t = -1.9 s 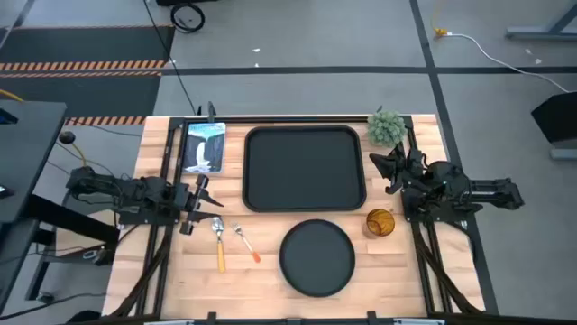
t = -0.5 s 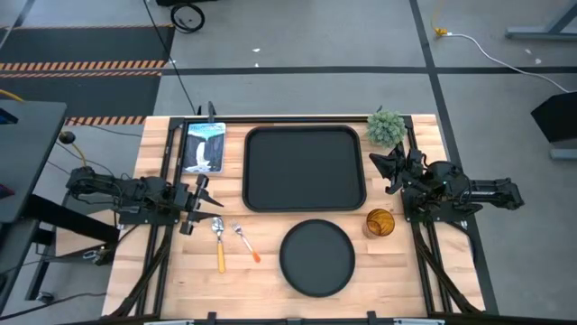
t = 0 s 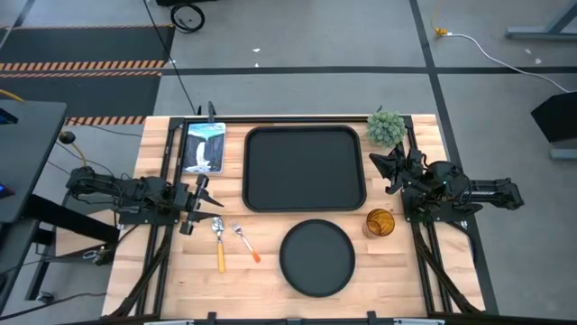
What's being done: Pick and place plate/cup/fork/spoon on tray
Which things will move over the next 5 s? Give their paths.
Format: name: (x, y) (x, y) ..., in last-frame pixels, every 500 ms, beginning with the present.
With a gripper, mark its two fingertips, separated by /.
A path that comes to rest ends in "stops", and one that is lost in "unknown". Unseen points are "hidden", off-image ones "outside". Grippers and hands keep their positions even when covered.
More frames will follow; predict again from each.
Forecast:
robot's right gripper: (370, 155)/(370, 154) (374, 146)/(374, 146) (371, 145)/(372, 144) (355, 160)/(355, 160) (356, 180)/(357, 179) (363, 189)/(364, 181) (374, 205)/(374, 197) (374, 209)/(374, 200) (378, 219)/(378, 209) (378, 217)/(378, 208) (379, 214)/(379, 212)

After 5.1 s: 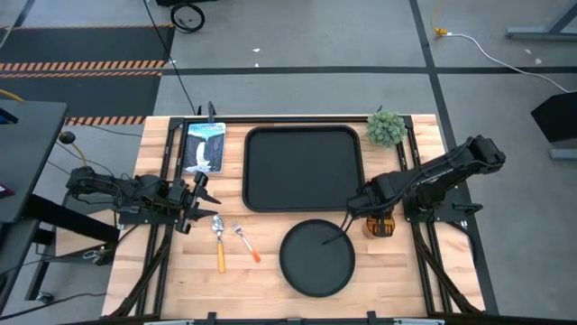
amber cup: (380, 225) (376, 218) (360, 184) (345, 149) (343, 133) (345, 132) (347, 132) (346, 133) (346, 133) (346, 133) hidden
robot's right gripper: (379, 214)/(379, 213) (375, 207)/(375, 207) (360, 170)/(360, 170) (346, 135)/(346, 135) (349, 125)/(349, 125) (352, 121)/(352, 121) (351, 123)/(352, 122) (353, 124)/(355, 121) (344, 121)/(346, 118) (320, 149)/(321, 145) (316, 185)/(316, 180)

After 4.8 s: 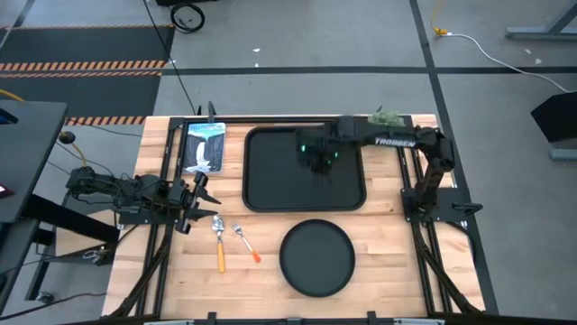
robot's left gripper: (221, 204)/(217, 213) (221, 203)/(217, 213) (220, 203)/(215, 211) (219, 201)/(215, 210) (222, 183)/(221, 191) stops
robot's right gripper: (314, 170)/(315, 165) (315, 205)/(315, 199) (309, 237)/(309, 232) (320, 255)/(319, 250) (344, 268)/(343, 265) (348, 281)/(346, 277) (345, 287)/(342, 283) (353, 283)/(351, 279) stops

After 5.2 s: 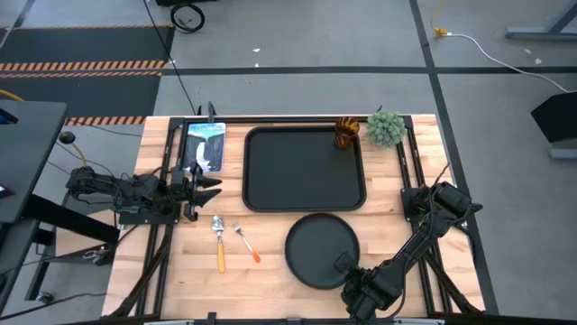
round black plate: (322, 251) (312, 251) (307, 227) (315, 194) (318, 177) stops
robot's left gripper: (222, 182)/(221, 190) (222, 182)/(222, 190) (223, 183)/(222, 191) (223, 182)/(222, 190) (223, 182)/(222, 190) (223, 182)/(222, 190) (223, 182)/(222, 190) (222, 192)/(220, 200) (227, 209)/(223, 216) (231, 225)/(232, 229) (237, 228)/(242, 230)
robot's right gripper: (350, 280)/(350, 279) (343, 276)/(343, 276) (337, 255)/(337, 255) (339, 220)/(339, 220) (340, 201)/(340, 201) (343, 201)/(341, 197) (348, 197)/(345, 192) (341, 195)/(341, 188) (328, 202)/(329, 196) (312, 158)/(315, 152) (301, 140)/(304, 134)

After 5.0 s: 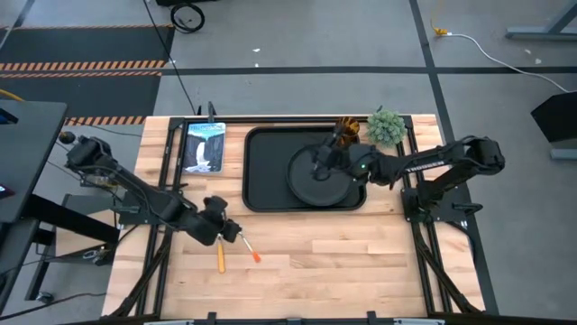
fork with orange handle: (246, 242) (246, 242) hidden hidden hidden (243, 245) (242, 246) (242, 246) (254, 239) (264, 199) (270, 182)
robot's left gripper: (237, 228)/(242, 230) (237, 239)/(245, 239) (240, 241)/(248, 239) (240, 241)/(247, 239) (240, 243)/(245, 242) (242, 243)/(244, 243) (242, 244)/(244, 243) (243, 245)/(244, 245) (256, 243)/(257, 243) (266, 194)/(267, 194) (272, 174)/(274, 175)

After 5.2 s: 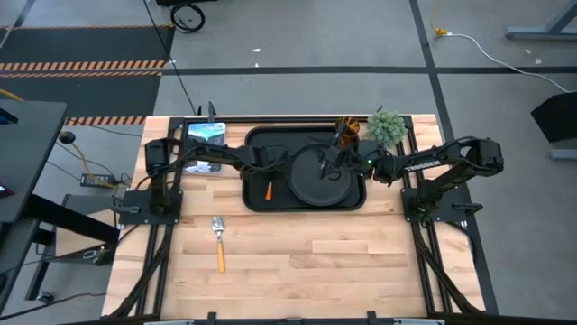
spoon with yellow handle: (219, 244) (219, 244) (219, 244) (219, 244) (219, 244) (219, 244) (219, 244) (219, 244) (219, 244) (221, 242) (224, 233)
robot's left gripper: (272, 177)/(273, 177) (270, 177)/(274, 177) (269, 174)/(277, 174) (264, 180)/(273, 182) (248, 221)/(256, 222) (229, 241)/(238, 242) (217, 252)/(226, 251) (217, 251)/(225, 250) (220, 251)/(224, 250) (221, 248)/(225, 247) (224, 239)/(228, 239)

